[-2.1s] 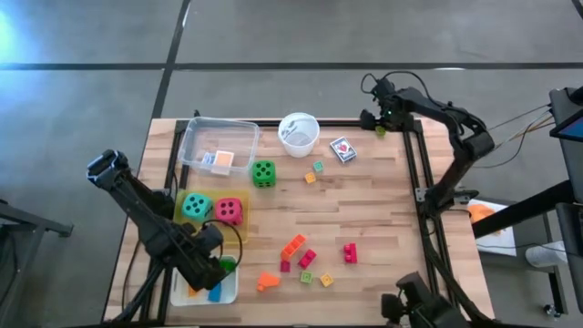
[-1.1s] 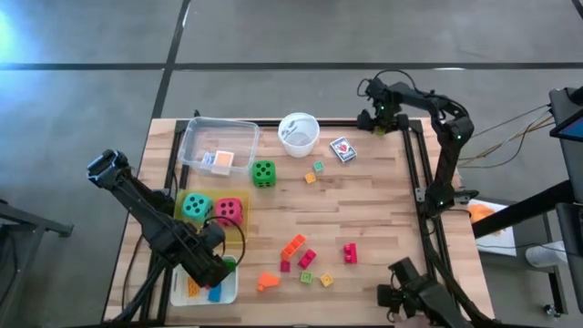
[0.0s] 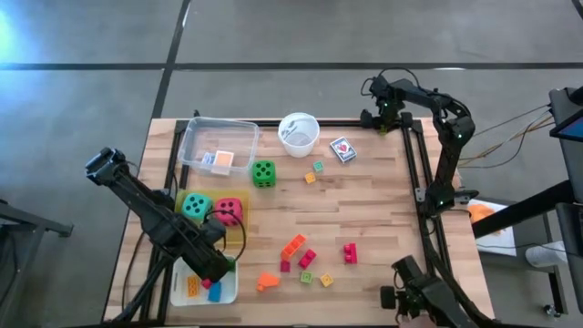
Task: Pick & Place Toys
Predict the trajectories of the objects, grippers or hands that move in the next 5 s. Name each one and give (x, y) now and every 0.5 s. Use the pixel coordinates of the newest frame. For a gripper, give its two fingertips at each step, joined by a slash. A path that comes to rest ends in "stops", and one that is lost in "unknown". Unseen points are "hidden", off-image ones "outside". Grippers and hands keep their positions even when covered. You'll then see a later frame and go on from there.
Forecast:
lime green toy brick: (380, 131) (378, 131) (377, 131) hidden hidden (360, 165) (331, 182) (313, 194) (305, 194) (300, 198) (300, 198)
robot's left gripper: (210, 251)/(219, 261) (213, 247)/(221, 257) (219, 238)/(227, 247) (220, 235)/(228, 244) (225, 224)/(235, 231) (242, 214)/(252, 219) (272, 202)/(280, 206) (286, 193)/(292, 191) (293, 198)/(301, 197) (298, 198)/(307, 196) (300, 200)/(306, 198)
robot's right gripper: (378, 135)/(384, 134) (379, 134)/(385, 133) (374, 137)/(380, 135) (372, 145)/(377, 142) (373, 157)/(378, 153) (363, 169)/(367, 165) (329, 187)/(330, 182) (314, 199)/(314, 191) (306, 200)/(306, 191) stops

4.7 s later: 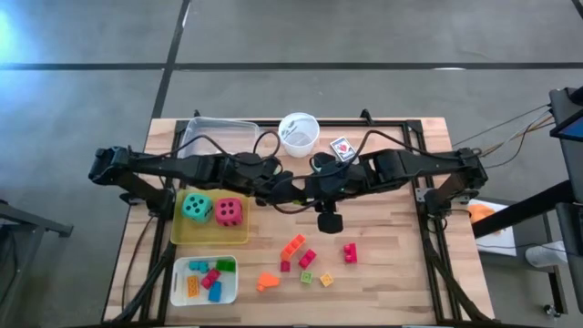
lime green toy brick: (300, 198) (300, 198) hidden hidden hidden hidden hidden hidden hidden hidden (195, 288)
robot's left gripper: (299, 200)/(307, 198) (301, 201)/(304, 200) (295, 205)/(297, 205) (229, 233)/(231, 237) (201, 268)/(201, 273) (195, 281)/(195, 286) (196, 287)/(196, 292) (196, 283)/(196, 295) (194, 278)/(195, 301) (192, 272)/(194, 297) (241, 247)/(248, 269)
robot's right gripper: (303, 202)/(303, 194) (303, 201)/(303, 192) (307, 207)/(307, 184) (310, 206)/(312, 181) (312, 209)/(315, 185) (314, 211)/(317, 188) (314, 211)/(317, 189) (312, 211)/(317, 189) (312, 210)/(321, 191) (329, 235)/(331, 213) (344, 261)/(358, 246)

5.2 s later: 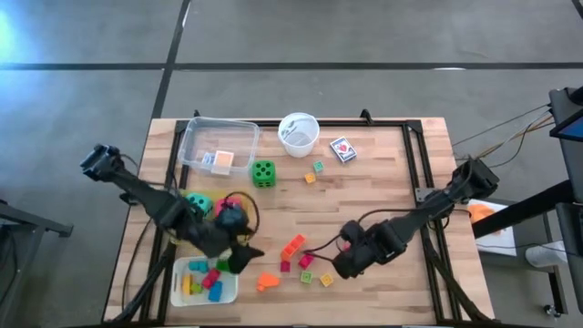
magenta arch toy brick: (350, 253) (350, 253) (350, 253) (350, 253) hidden hidden (293, 216) (288, 212) (283, 207) stops
robot's left gripper: (255, 234)/(263, 254) (259, 225)/(268, 241) (259, 224)/(268, 240) (260, 221)/(269, 236) (260, 219)/(270, 235) (262, 221)/(272, 235) (284, 218)/(285, 235) (286, 209)/(285, 229) (290, 206)/(289, 227) (292, 204)/(292, 223) (292, 214)/(291, 222)
robot's right gripper: (341, 259)/(357, 246) (342, 256)/(359, 248) (341, 254)/(358, 246) (344, 252)/(353, 248) (347, 249)/(347, 249) (326, 244)/(327, 244) (295, 221)/(296, 220) (282, 211)/(282, 211) (278, 206)/(278, 206) (277, 209)/(277, 208) (275, 211)/(275, 211)

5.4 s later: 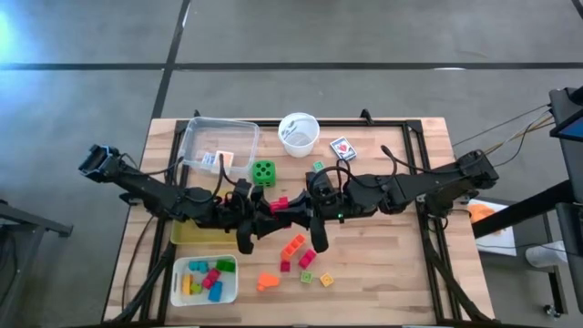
magenta arch toy brick: (280, 210) (281, 213) (256, 233) (232, 264) (208, 295) (205, 297) (205, 297) (203, 297) stops
robot's left gripper: (292, 215)/(291, 222) (291, 221)/(289, 227) (263, 236)/(263, 242) (217, 271)/(218, 279) (200, 290)/(200, 299) (198, 287)/(197, 295) (198, 287)/(197, 295) (199, 282)/(196, 301) (199, 279)/(195, 305) (197, 280)/(195, 307) (205, 270)/(213, 292)
robot's right gripper: (274, 209)/(274, 209) (275, 221)/(275, 209) (280, 226)/(284, 210) (295, 233)/(300, 217) (300, 236)/(307, 221) (301, 240)/(308, 225) (301, 240)/(307, 225) (301, 240)/(307, 225) (301, 240)/(307, 225) (302, 241)/(307, 224) (301, 252)/(300, 234)

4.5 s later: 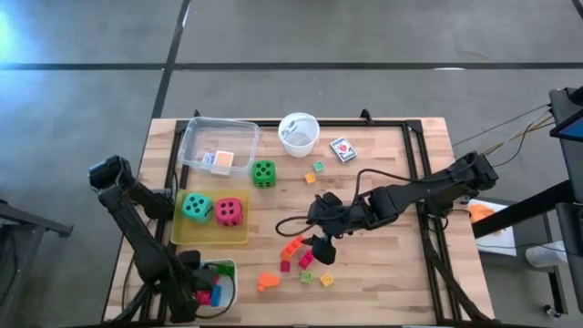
long orange toy brick: (293, 247) (293, 247) (293, 247) (292, 246) (291, 245) (289, 245) (289, 245) (288, 244) (283, 251) (270, 256) (262, 262)
robot's left gripper: (197, 280)/(195, 307) (205, 270)/(213, 292) (209, 267)/(217, 289) (210, 267)/(217, 289) (210, 268)/(218, 290) (210, 268)/(218, 290) (210, 269)/(218, 291) (211, 269)/(218, 291) (218, 265)/(224, 286) (234, 251)/(241, 270) (251, 249)/(255, 274)
robot's right gripper: (302, 241)/(307, 224) (301, 252)/(300, 234) (295, 263)/(290, 245) (294, 255)/(288, 239) (297, 253)/(291, 237) (295, 245)/(292, 238) (297, 249)/(292, 235) (296, 245)/(294, 239) (292, 256)/(291, 250) (280, 261)/(278, 254) (271, 267)/(268, 260)

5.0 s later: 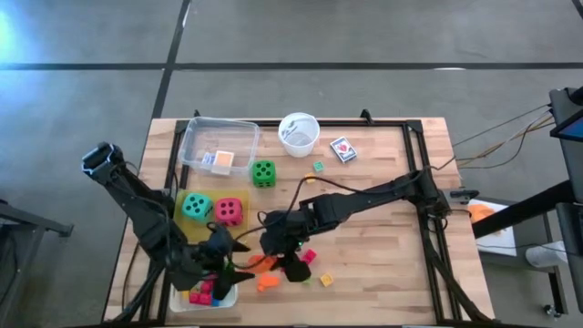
long orange toy brick: (262, 262) (258, 258) (257, 255) (257, 257) (249, 273) (218, 284) (216, 286) (220, 285) (223, 288) stops
robot's left gripper: (251, 249)/(255, 274) (255, 247)/(258, 270) (257, 247)/(259, 264) (257, 254)/(259, 262) (245, 281)/(245, 289) (213, 277)/(216, 284) (213, 280)/(217, 286) (214, 280)/(218, 285) (220, 284)/(225, 288) stops
robot's right gripper: (271, 267)/(268, 260) (269, 264)/(266, 257) (267, 264)/(265, 257) (266, 263)/(264, 255) (274, 269)/(271, 246) (291, 270)/(289, 247) (297, 269)/(297, 246) stops

